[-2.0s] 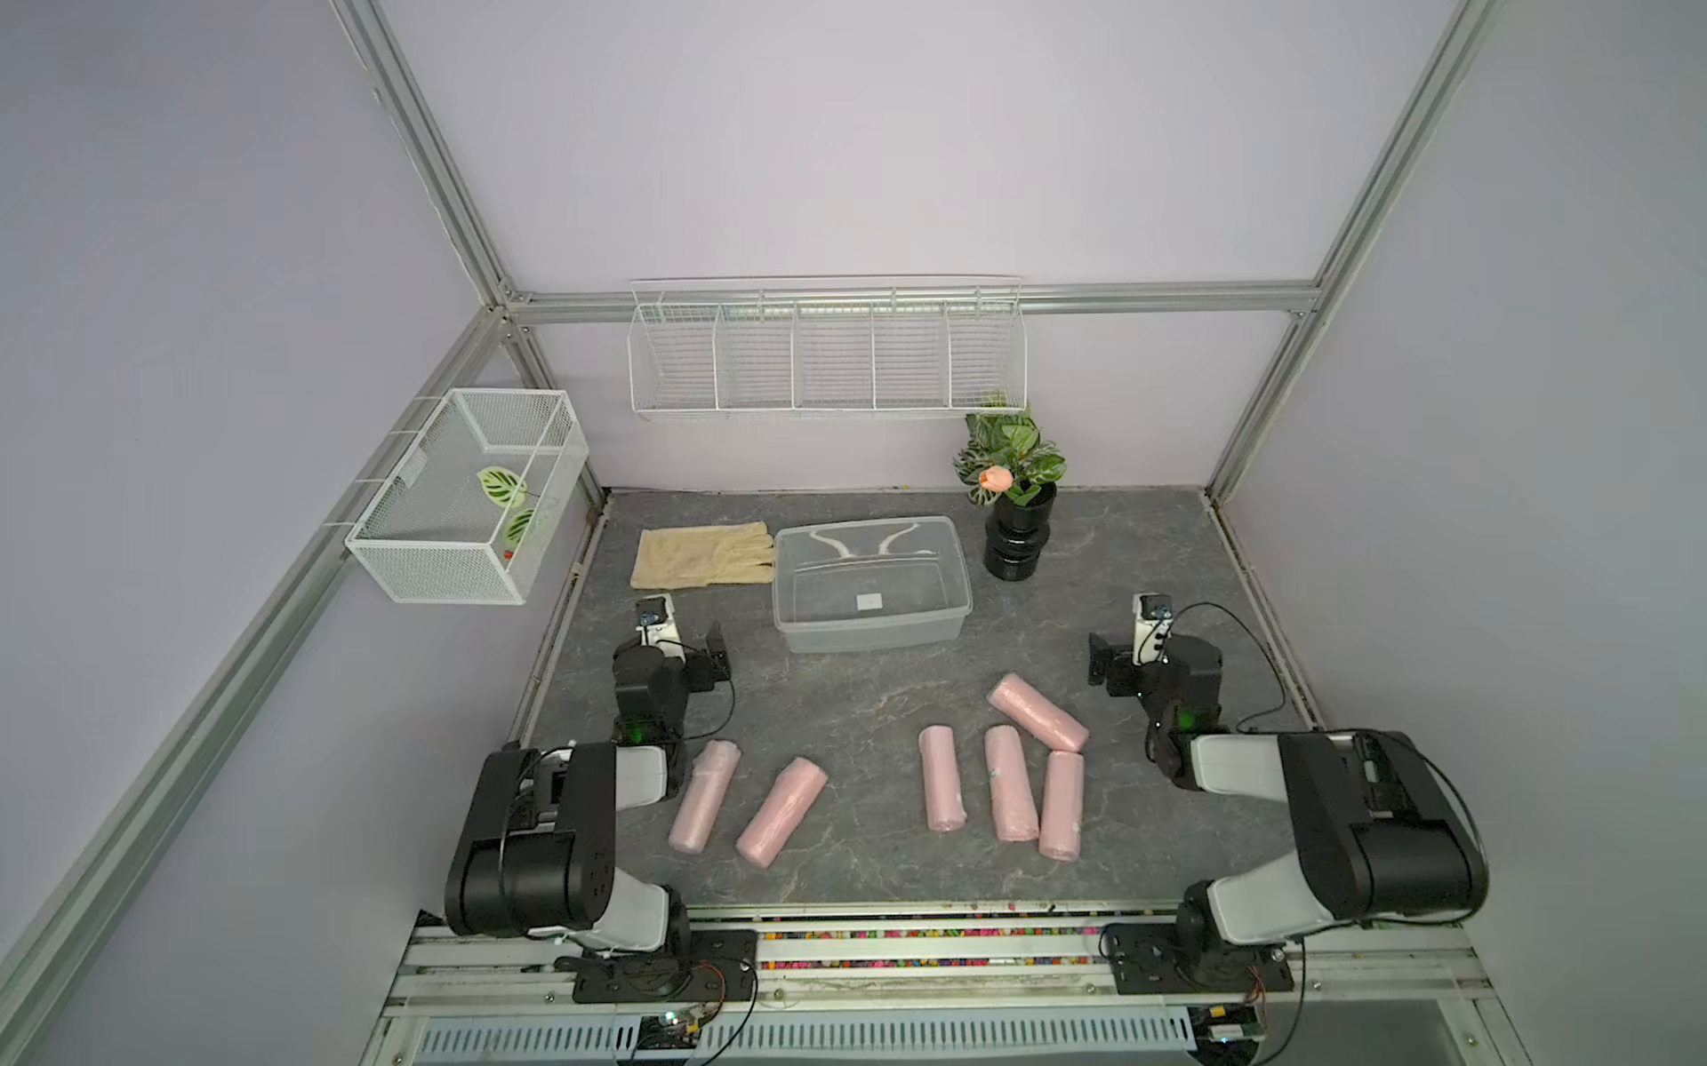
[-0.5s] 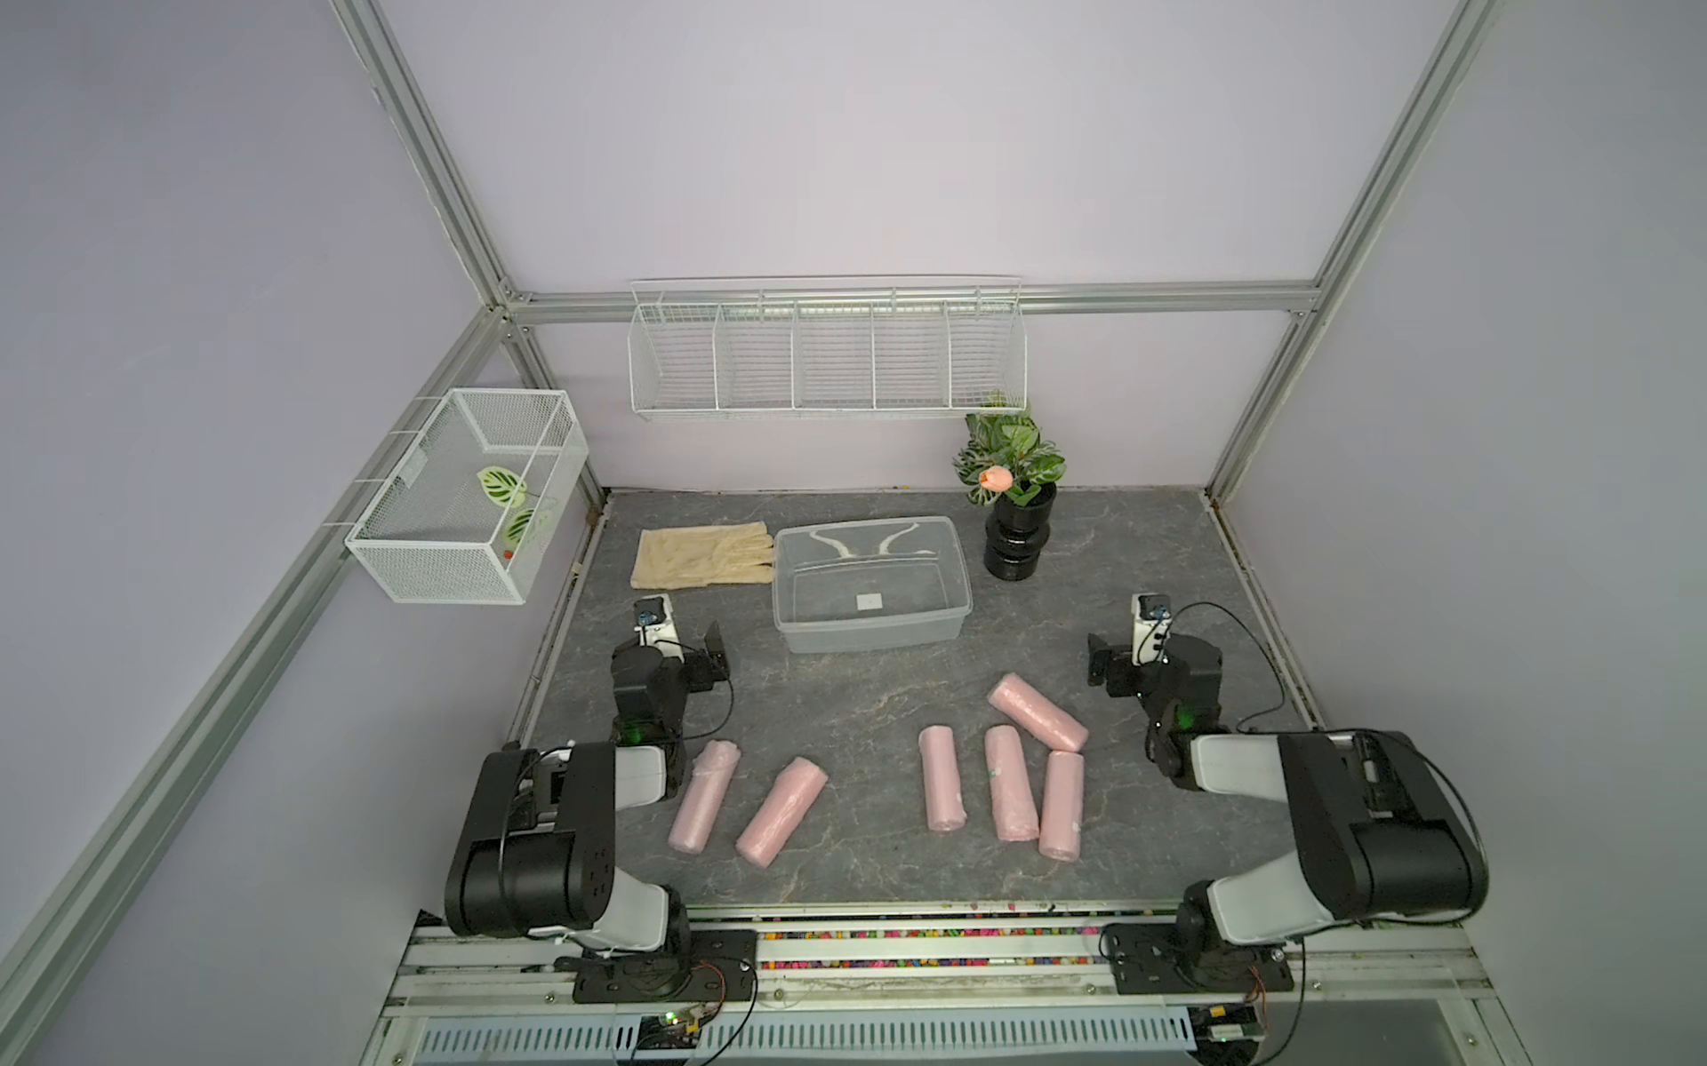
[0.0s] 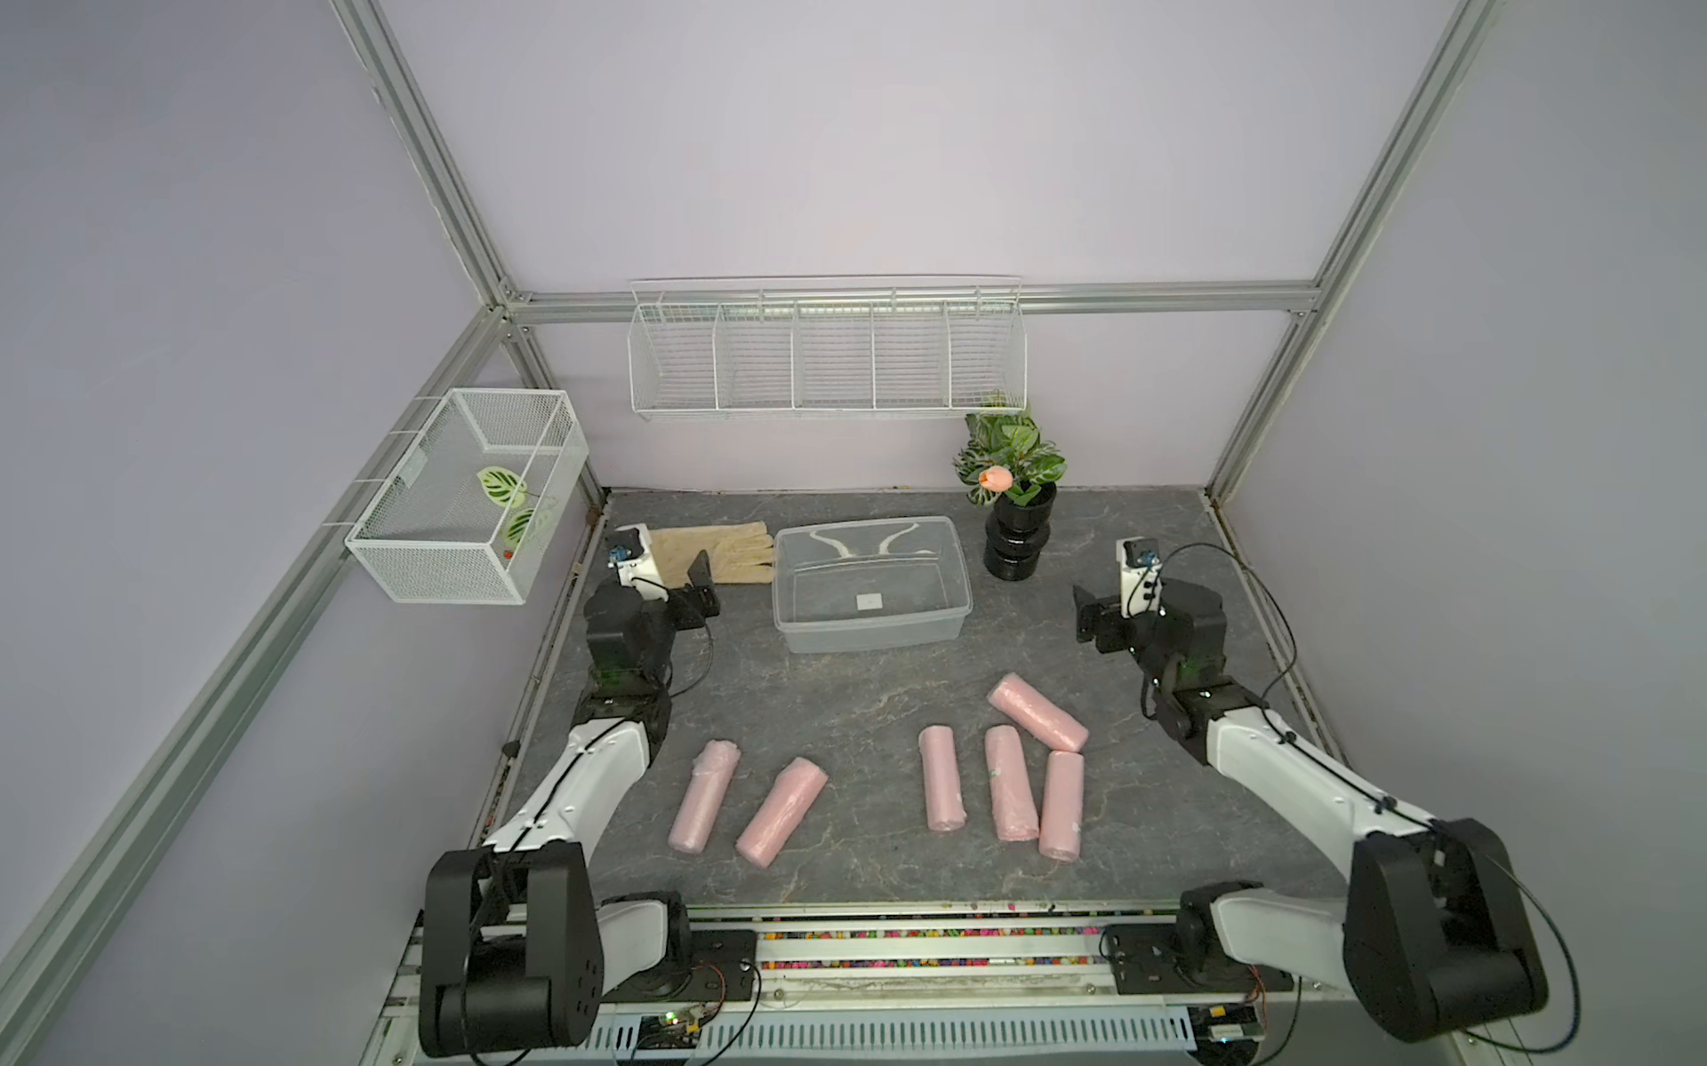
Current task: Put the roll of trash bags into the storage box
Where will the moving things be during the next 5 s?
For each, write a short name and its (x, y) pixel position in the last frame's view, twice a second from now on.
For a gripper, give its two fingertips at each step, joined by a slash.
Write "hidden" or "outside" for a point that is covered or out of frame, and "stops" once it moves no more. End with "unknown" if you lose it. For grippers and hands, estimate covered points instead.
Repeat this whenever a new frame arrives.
clear plastic storage box: (872, 584) (872, 584) (872, 584) (872, 584) (876, 584) (880, 590) (880, 614) (884, 631) stops
robot's left gripper: (643, 564)/(704, 556) (717, 545)/(754, 538) (752, 575)/(787, 567) (753, 587)/(789, 580) (774, 586)/(801, 584) (783, 593)/(790, 593) (783, 614)/(789, 614) (784, 638)/(792, 637) (776, 659)/(800, 656) (760, 623)/(790, 618) (754, 624)/(785, 618)
robot's right gripper: (1074, 589)/(1138, 578) (1016, 633)/(1074, 610) (974, 729)/(1034, 693) (943, 766)/(1003, 730) (931, 782)/(989, 746) (925, 789)/(982, 754) (918, 789)/(971, 762) (915, 787)/(964, 767) (918, 787)/(961, 770) stops

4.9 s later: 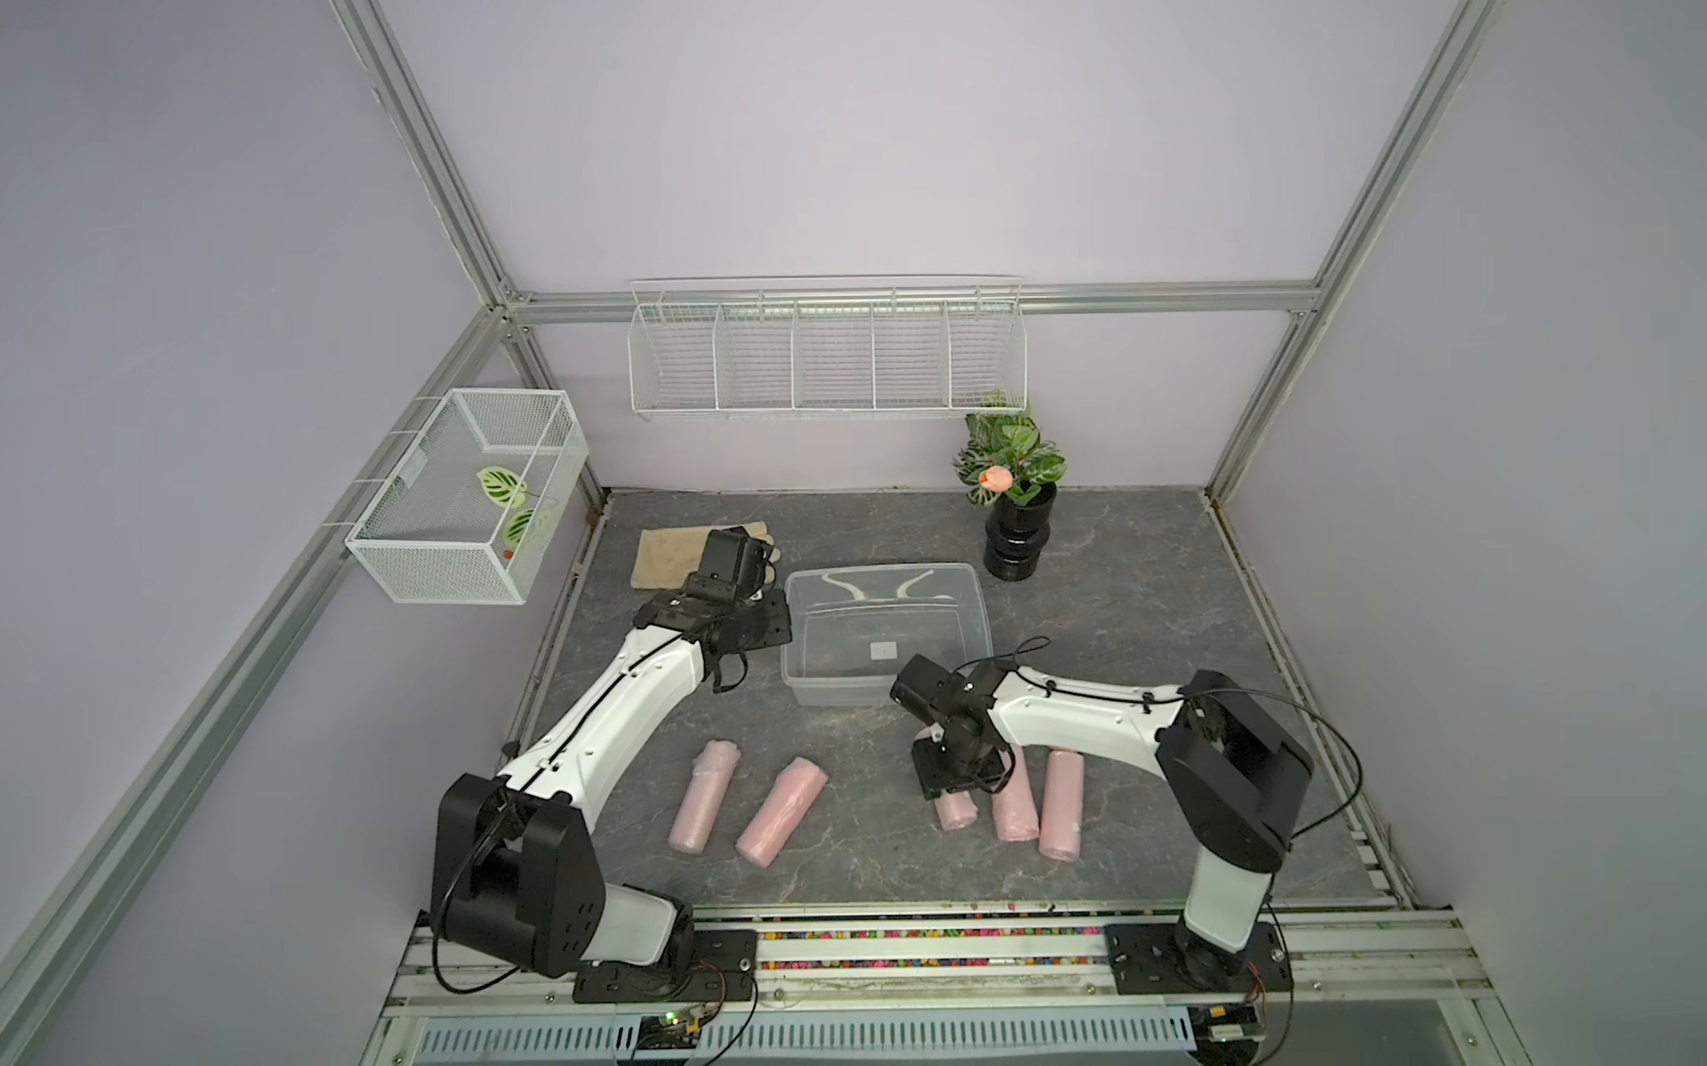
pink trash bag roll: (947, 778) (945, 771) (917, 702) (868, 639) (840, 628) (829, 625) (822, 628) stops
robot's right gripper: (927, 790)/(964, 782) (930, 786)/(962, 779) (889, 716)/(923, 710) (851, 642)/(878, 643) (816, 631)/(841, 636) (810, 619)/(832, 629) (805, 631)/(826, 641) (797, 632)/(827, 646) (795, 632)/(827, 647) (803, 622)/(836, 636) (933, 603)/(979, 598)

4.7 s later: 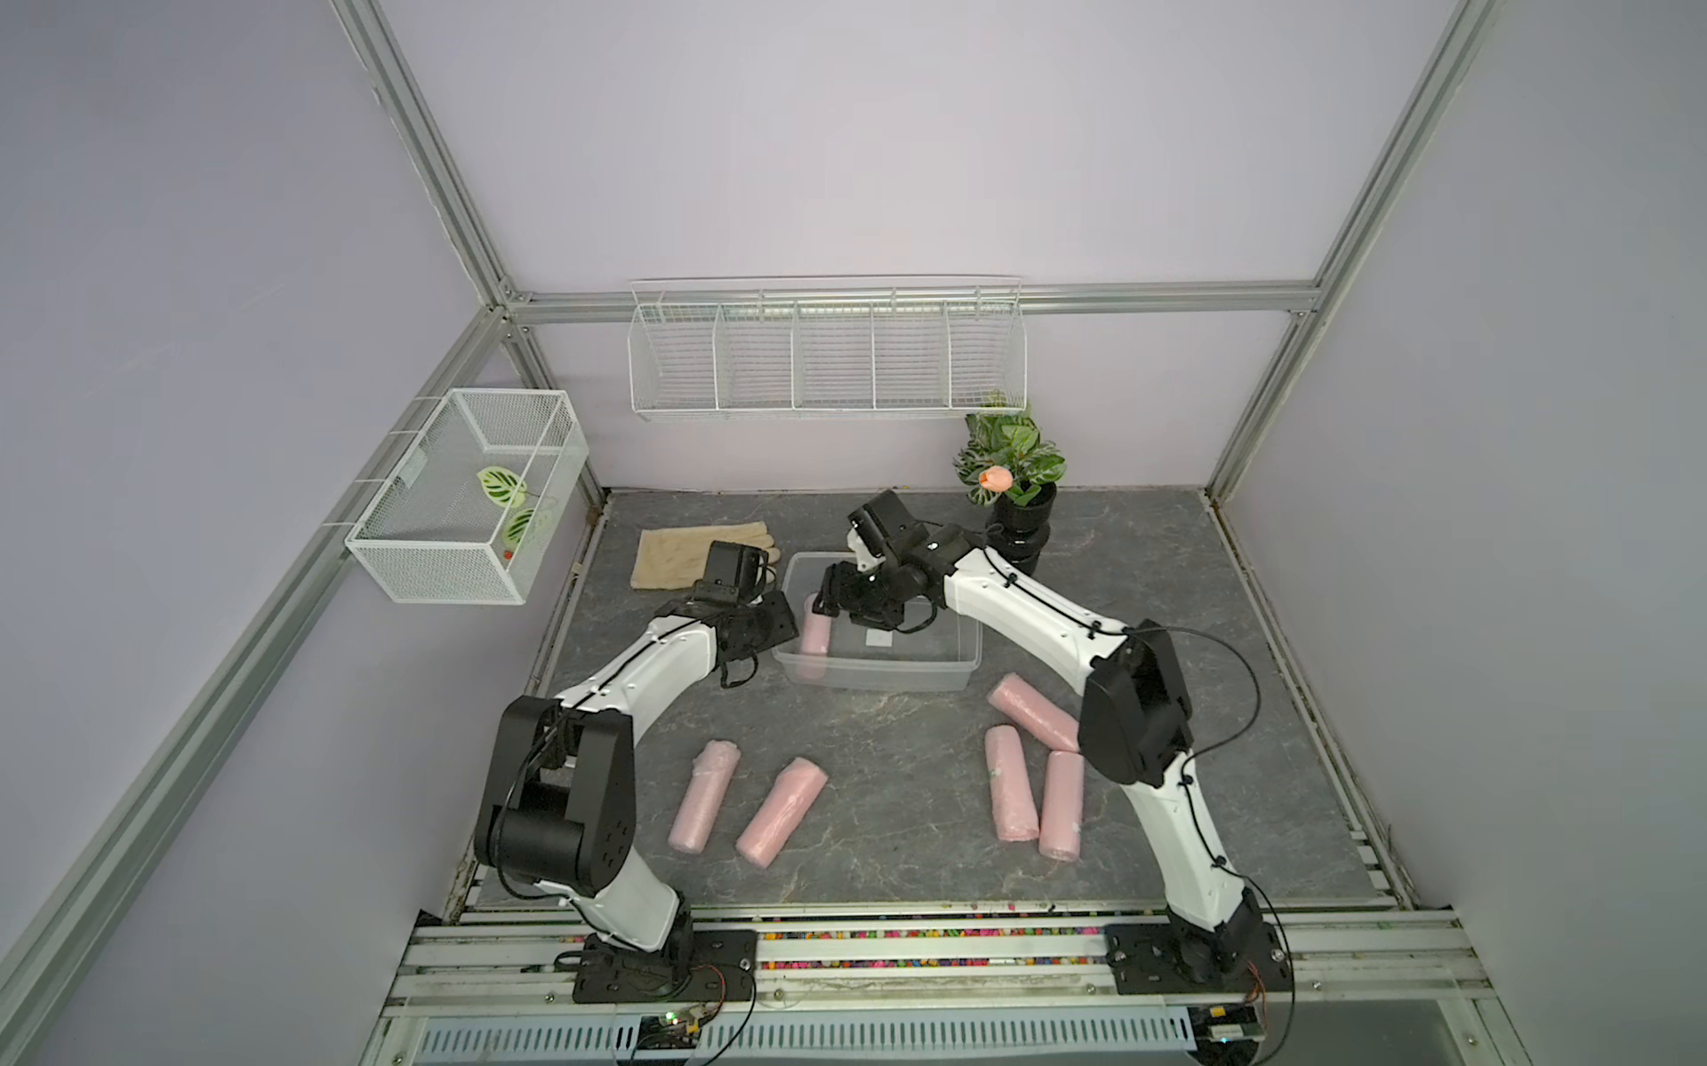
pink trash bag roll: (1038, 712) (1038, 712) (1038, 712) (1038, 712) (1040, 712) (1036, 699) (1002, 637) (968, 576) (918, 599) (868, 622) (850, 635)
robot's left gripper: (766, 632)/(794, 620) (766, 628)/(794, 617) (766, 624)/(794, 614) (766, 624)/(794, 613) (766, 624)/(794, 613) (764, 624)/(792, 614) (734, 588)/(764, 575) (747, 587)/(773, 576) (760, 591)/(784, 580) (762, 598)/(787, 586) (771, 606)/(796, 595)
robot's right gripper: (815, 607)/(852, 617) (1008, 651)/(1056, 635) (1040, 731)/(1076, 701) (1033, 728)/(1064, 697) (1029, 728)/(1056, 702) (1040, 725)/(1062, 706) (1037, 662)/(1063, 649) (950, 581)/(973, 579) (839, 590)/(861, 593) (829, 623)/(851, 628) (836, 631)/(859, 640)

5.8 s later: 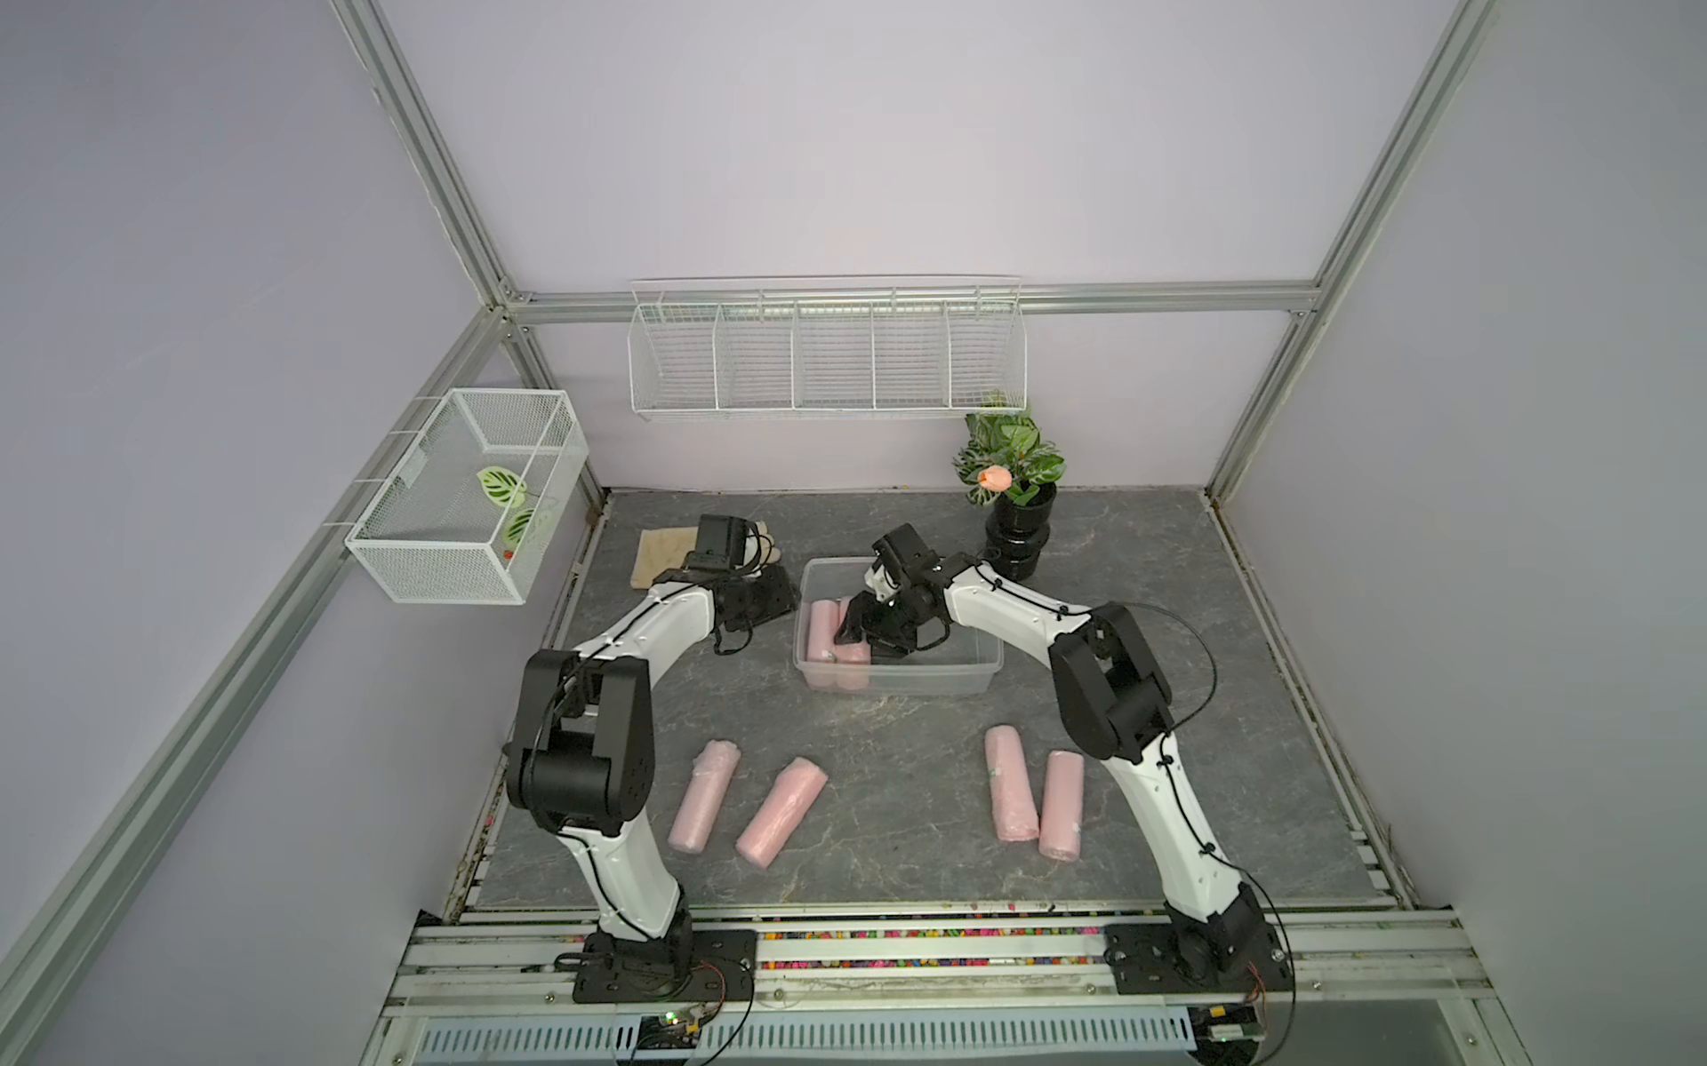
pink trash bag roll: (1011, 784) (1011, 784) (1011, 784) (1011, 784) (1011, 784) (1011, 784) (1011, 784) (1011, 784) (1008, 774) (1002, 751) (986, 718)
robot's right gripper: (835, 640)/(863, 651) (832, 638)/(867, 651) (841, 631)/(883, 645) (861, 597)/(909, 605) (979, 702)/(1040, 695) (989, 770)/(1048, 765) (974, 775)/(1030, 770) (979, 789)/(1032, 784) (989, 797)/(1030, 793) (994, 794)/(1029, 791) (967, 716)/(1003, 715)

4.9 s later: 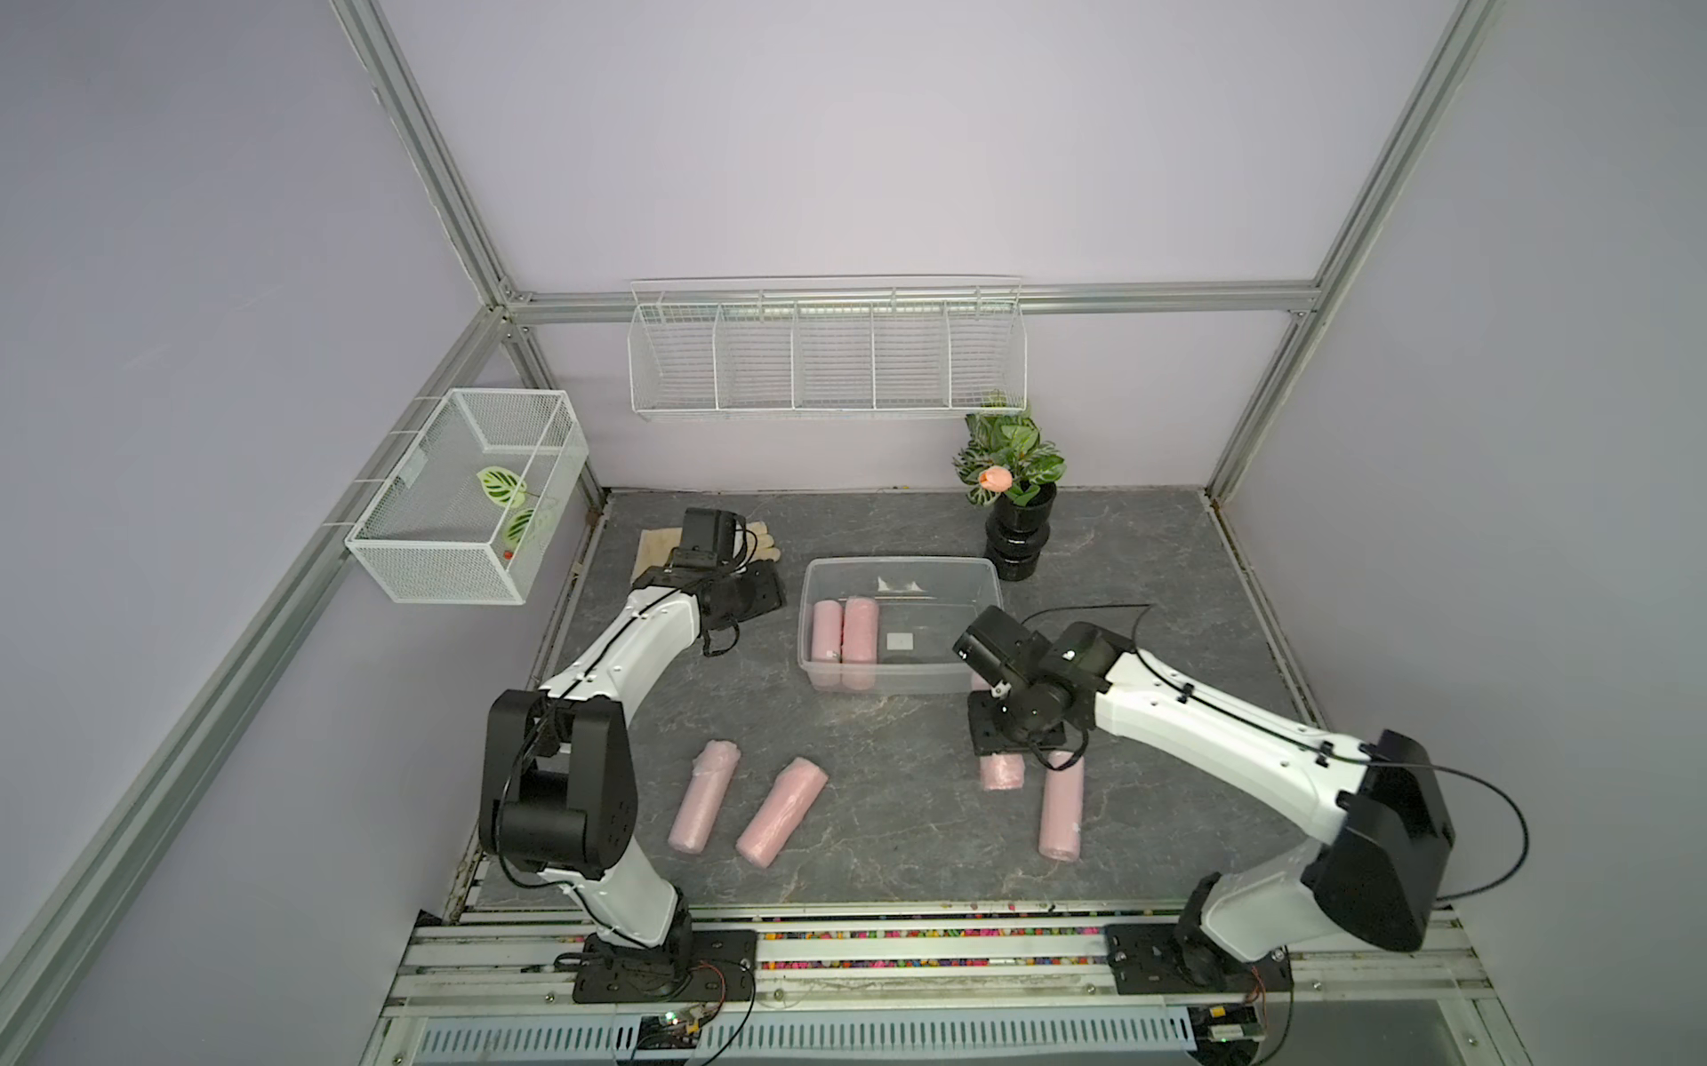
pink trash bag roll: (998, 733) (940, 660) (893, 606) (892, 622) (891, 639) stops
robot's right gripper: (975, 739)/(1011, 738) (920, 636)/(951, 638) (870, 618)/(898, 621) (872, 628)/(900, 632) (872, 645)/(903, 650) (869, 644)/(907, 651) (876, 607)/(918, 611) (993, 685)/(1050, 685) (1047, 791)/(1107, 799) (1031, 797)/(1090, 810) (1030, 802)/(1082, 814)

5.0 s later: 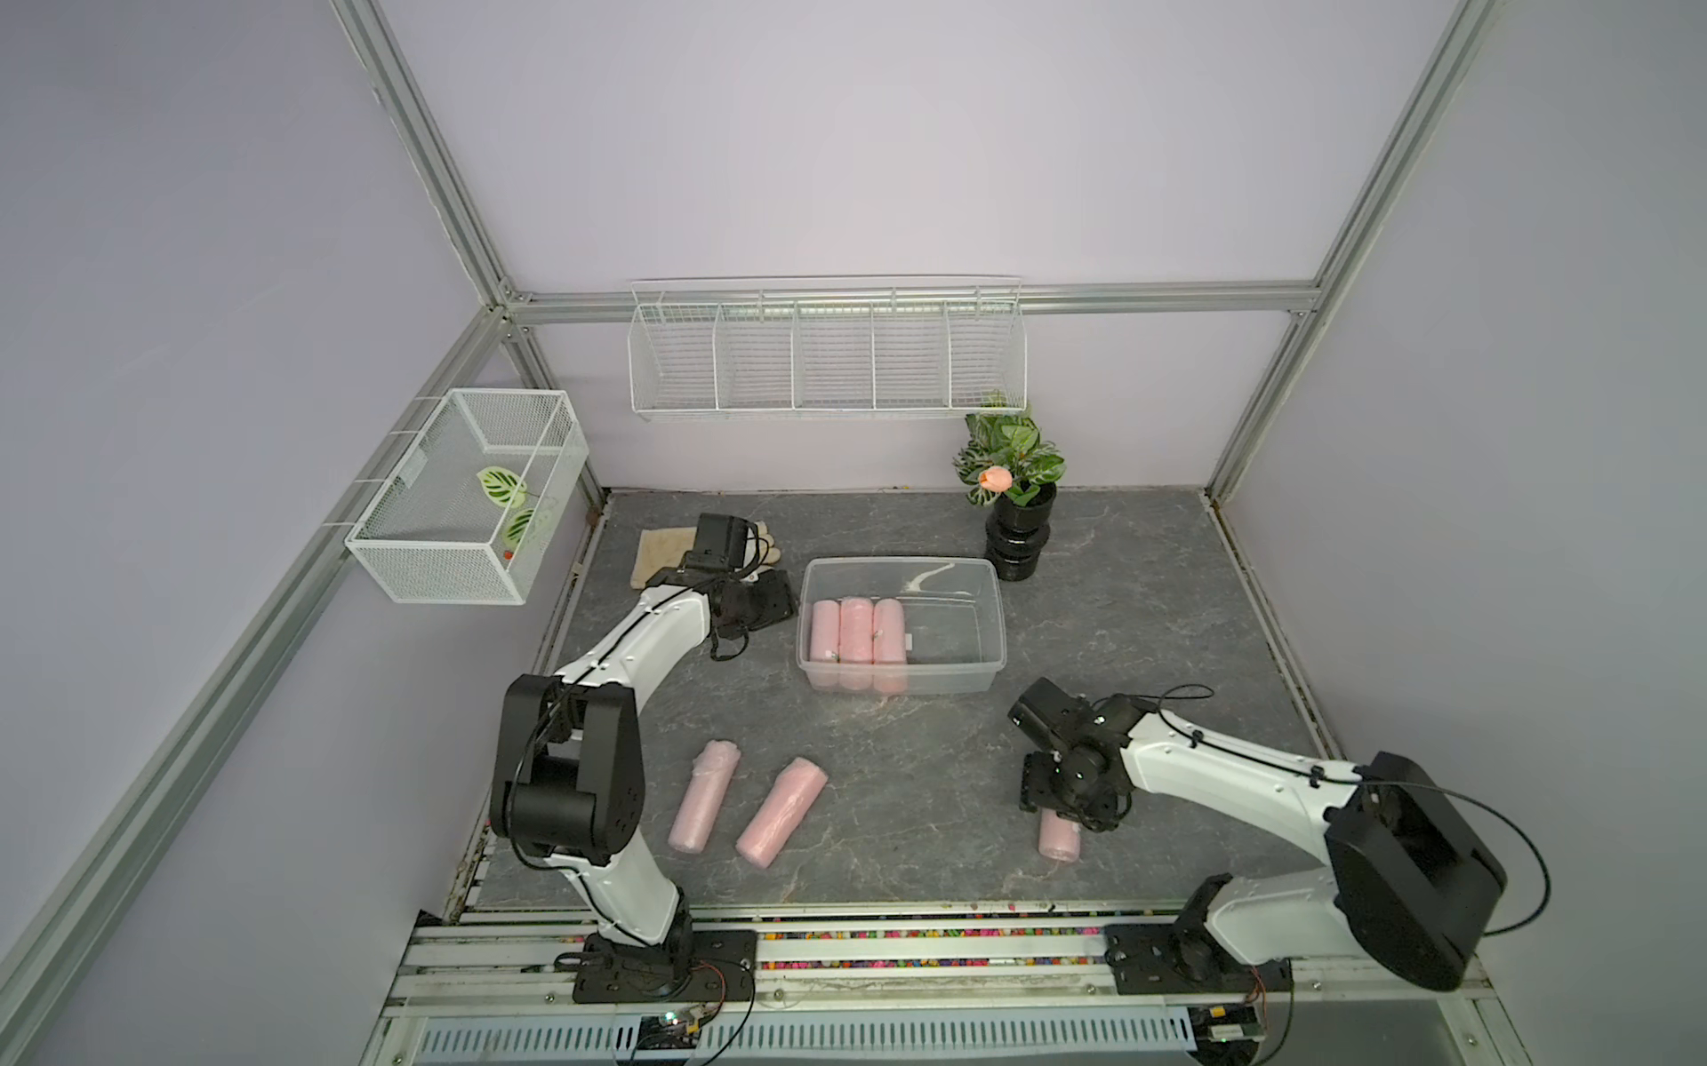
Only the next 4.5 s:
pink trash bag roll: (1062, 805) (1063, 805) (1059, 785) (1023, 682) (958, 601) (933, 620) (923, 636) stops
robot's right gripper: (1030, 802)/(1082, 814) (1038, 807)/(1079, 817) (1043, 797)/(1079, 805) (1004, 680)/(1040, 685) (930, 599)/(962, 599) (912, 629)/(941, 629) (902, 647)/(930, 648) (893, 644)/(926, 647) stops

